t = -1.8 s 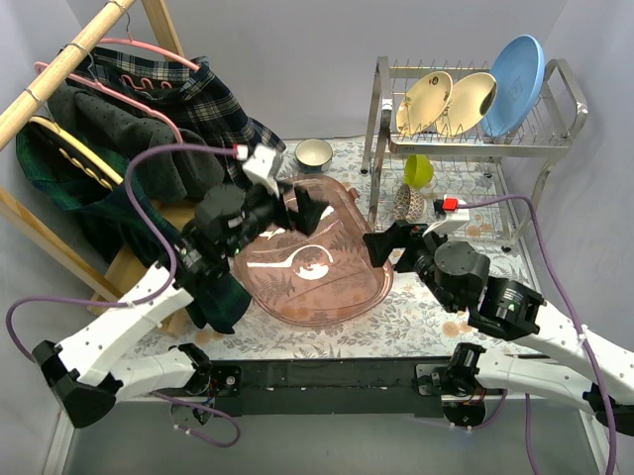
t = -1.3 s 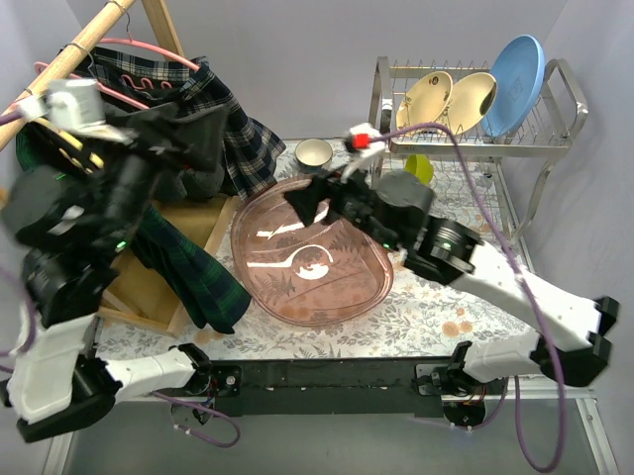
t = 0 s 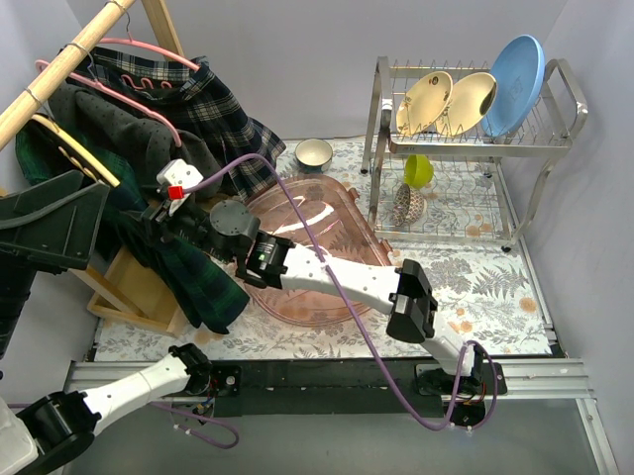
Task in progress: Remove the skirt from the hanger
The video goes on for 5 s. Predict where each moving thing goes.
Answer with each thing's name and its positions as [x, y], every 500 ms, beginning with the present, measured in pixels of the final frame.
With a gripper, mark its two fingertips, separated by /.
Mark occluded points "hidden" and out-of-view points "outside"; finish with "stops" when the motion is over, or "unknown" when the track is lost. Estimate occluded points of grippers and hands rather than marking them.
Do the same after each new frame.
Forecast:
green plaid skirt: [133, 227] [129, 227] [128, 225] [127, 222] [129, 219] [131, 217] [138, 212] [159, 216] [201, 228] [248, 245] [279, 263]
yellow hanger: [72, 150] [70, 149] [67, 146] [65, 143] [66, 141] [69, 139] [79, 137] [96, 146] [139, 155] [188, 169] [214, 185]
gray dotted skirt: [136, 144] [136, 144] [136, 143] [135, 142] [134, 142] [134, 142] [135, 142] [131, 143] [122, 146] stops
robot's left gripper: [83, 167]/[105, 177] [84, 179]/[106, 191] [86, 178]/[110, 191] [82, 182]/[110, 192] [78, 183]/[108, 192] [79, 184]/[111, 192] [105, 193]/[141, 199] [94, 182]/[121, 184] [112, 177]/[132, 181] [177, 143]/[205, 151] [208, 140]/[223, 145]
robot's right gripper: [121, 210]/[143, 187] [113, 209]/[142, 180] [108, 216]/[133, 188] [120, 202]/[125, 197] [121, 200]/[126, 195] [123, 195]/[128, 189] [139, 190]/[144, 184] [166, 200]/[171, 194] [230, 213]/[234, 206] [287, 220]/[291, 213] [298, 234]/[301, 227]

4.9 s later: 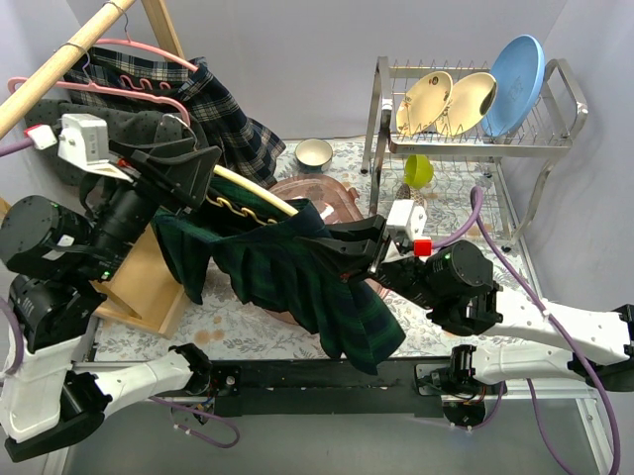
green plaid skirt: [277, 261] [288, 264] [297, 263] [302, 258] [288, 233] [283, 241] [286, 258] [283, 252] [299, 243] [300, 242] [292, 242]
yellow hanger: [214, 184] [227, 185] [243, 182] [257, 172] [228, 154] [211, 155] [220, 163] [223, 166] [250, 159] [263, 155] [239, 137]
robot's left gripper: [203, 138]/[220, 143] [221, 148]/[221, 149] [240, 128]/[240, 128] [258, 123]/[258, 123] [209, 95]/[210, 95] [179, 95]/[179, 95] [206, 114]/[206, 114] [193, 115]/[193, 115] [206, 100]/[206, 100] [212, 102]/[212, 102] [151, 79]/[151, 79]
robot's right gripper: [297, 233]/[301, 226] [304, 235]/[307, 228] [354, 236]/[358, 230] [379, 228]/[380, 227] [391, 224]/[392, 222] [350, 249]/[378, 213] [335, 254]/[359, 211] [349, 240]/[349, 240] [373, 228]/[374, 228] [384, 227]/[384, 227] [395, 225]/[396, 225]

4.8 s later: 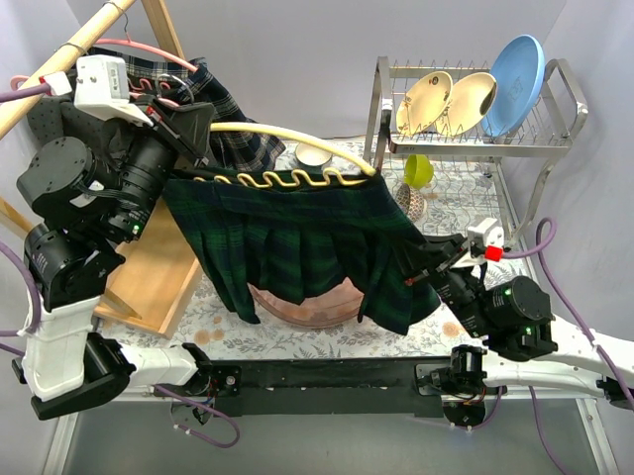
green plaid skirt: [297, 242] [284, 242] [314, 203] [324, 176] [290, 196] [308, 235] [305, 249] stops
yellow hanger: [266, 153] [199, 111] [190, 205] [190, 279] [209, 287] [209, 281] [223, 253] [243, 251] [249, 246] [212, 223] [162, 193]
robot's left gripper: [202, 100]/[202, 99] [102, 76]/[102, 76] [144, 103]/[144, 103] [100, 167]/[100, 167] [151, 200]/[151, 201] [153, 211]/[153, 212] [184, 195]/[184, 195] [216, 199]/[216, 200] [232, 201]/[232, 201] [211, 185]/[238, 200] [102, 180]/[110, 228]
robot's right gripper: [389, 227]/[390, 227] [372, 189]/[373, 188] [354, 107]/[354, 107] [330, 69]/[331, 69] [299, 97]/[300, 97] [288, 203]/[288, 203] [294, 255]/[324, 240] [350, 252]/[371, 217] [316, 276]/[327, 247] [322, 264]/[324, 260] [261, 239]/[263, 236]

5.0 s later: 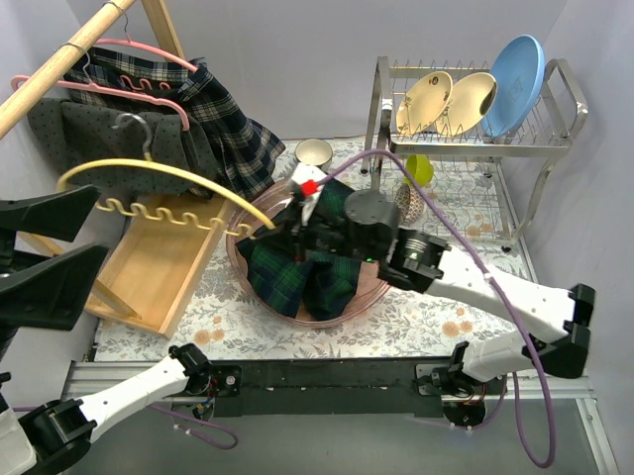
yellow hanger: [161, 193] [99, 157] [82, 156] [69, 161] [68, 162] [65, 163] [63, 162] [65, 158] [65, 157] [64, 159] [63, 169]
robot's left gripper: [96, 183]/[101, 233] [25, 204]/[3, 280] [35, 204]/[19, 272] [61, 203]/[55, 260] [82, 193]/[88, 236] [73, 192]/[80, 233] [74, 190]/[80, 228] [80, 189]/[87, 226] [80, 189]/[87, 226] [81, 188]/[89, 224] [92, 183]/[108, 211]
robot's right gripper: [253, 239]/[255, 235] [178, 209]/[181, 205] [165, 209]/[168, 206] [150, 214]/[153, 210] [153, 216]/[156, 212] [158, 216]/[161, 212] [156, 220]/[159, 216] [152, 220]/[156, 217] [148, 220]/[151, 216] [146, 219]/[149, 215] [148, 256]/[172, 227]

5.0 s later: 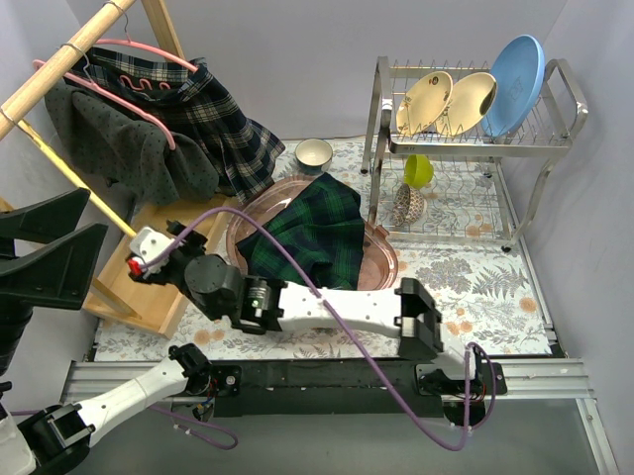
yellow hanger: [63, 168] [57, 174] [61, 183] stops
gray dotted skirt: [130, 145] [130, 145] [130, 145] [130, 145] [131, 143] [136, 140] [151, 138] [156, 141] [171, 160] [199, 184] [238, 215]
pink hanger: [105, 101] [105, 101] [105, 101] [105, 101] [104, 99] [106, 93] [108, 84] [100, 84] [121, 104] [171, 129] [221, 175]
robot's left gripper: [89, 184]/[103, 213] [163, 149]/[203, 146] [186, 126]/[209, 119] [147, 112]/[174, 101] [130, 126]/[156, 114] [144, 120]/[144, 120] [144, 111]/[144, 110] [129, 117]/[130, 117] [142, 143]/[142, 142] [190, 193]/[191, 193] [213, 217]/[213, 217]
robot's right gripper: [145, 251]/[169, 224] [207, 306]/[230, 262] [249, 326]/[267, 283] [254, 324]/[272, 282] [255, 326]/[273, 284] [256, 326]/[275, 285] [258, 325]/[276, 284] [256, 327]/[275, 286] [259, 319]/[280, 278] [243, 282]/[270, 239] [217, 277]/[220, 270]

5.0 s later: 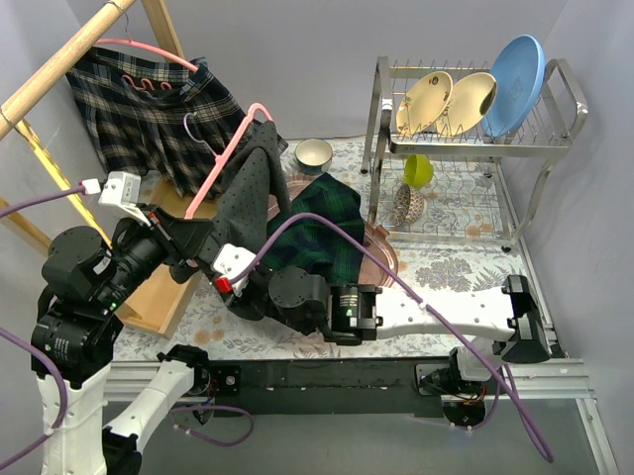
gray dotted skirt: [241, 218] [262, 214] [289, 208] [294, 215] [284, 217] [330, 221] [381, 231] [328, 253] [321, 258] [301, 269] [292, 263]
pink hanger: [225, 178] [226, 179] [232, 178] [190, 169] [164, 160] [154, 151] [155, 149] [161, 144] [162, 141] [166, 139] [167, 137]
robot's left gripper: [212, 217]/[212, 217] [214, 218]/[215, 218] [208, 217]/[209, 217] [176, 208]/[176, 208] [164, 205]/[164, 205] [157, 200]/[157, 200] [157, 198]/[157, 198] [160, 194]/[161, 194] [161, 192]/[161, 192] [164, 191]/[164, 191] [166, 188]/[166, 188]
robot's right gripper: [220, 273]/[221, 271] [282, 253]/[283, 253] [350, 228]/[350, 228] [374, 196]/[374, 196] [340, 190]/[340, 190] [368, 164]/[368, 164] [348, 149]/[348, 149] [307, 232]/[307, 232] [266, 258]/[266, 258] [255, 238]/[255, 238] [260, 225]/[260, 225]

